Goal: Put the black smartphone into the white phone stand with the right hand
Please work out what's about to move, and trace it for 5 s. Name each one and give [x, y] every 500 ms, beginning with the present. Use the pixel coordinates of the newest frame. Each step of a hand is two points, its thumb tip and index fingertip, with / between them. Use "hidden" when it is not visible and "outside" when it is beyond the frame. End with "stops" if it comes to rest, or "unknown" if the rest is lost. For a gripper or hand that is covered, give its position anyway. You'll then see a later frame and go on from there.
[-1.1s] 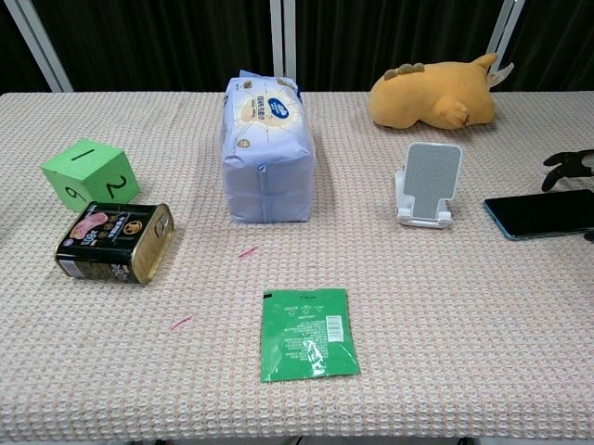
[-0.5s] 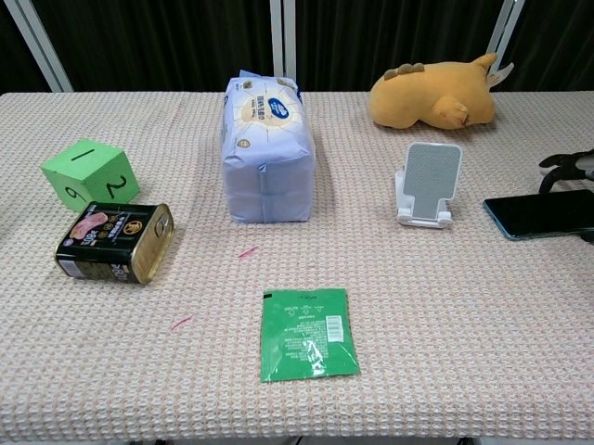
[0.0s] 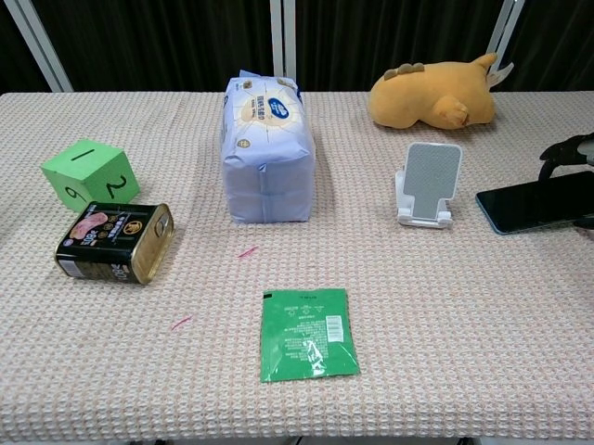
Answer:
black smartphone: [547, 202] [544, 202] [555, 170] [573, 70] [498, 66] [457, 112] [445, 129] [446, 138] [443, 153] [433, 160] [434, 164]
five-fingered robot hand: [575, 223]/[541, 183] [576, 222]/[542, 181] [585, 213]/[550, 171] outside [556, 54]/[488, 16] [506, 78]/[425, 37] [486, 89]/[396, 33] [488, 98]/[395, 50] [483, 115]/[392, 66] [473, 124]/[386, 72] [473, 128]/[385, 76]

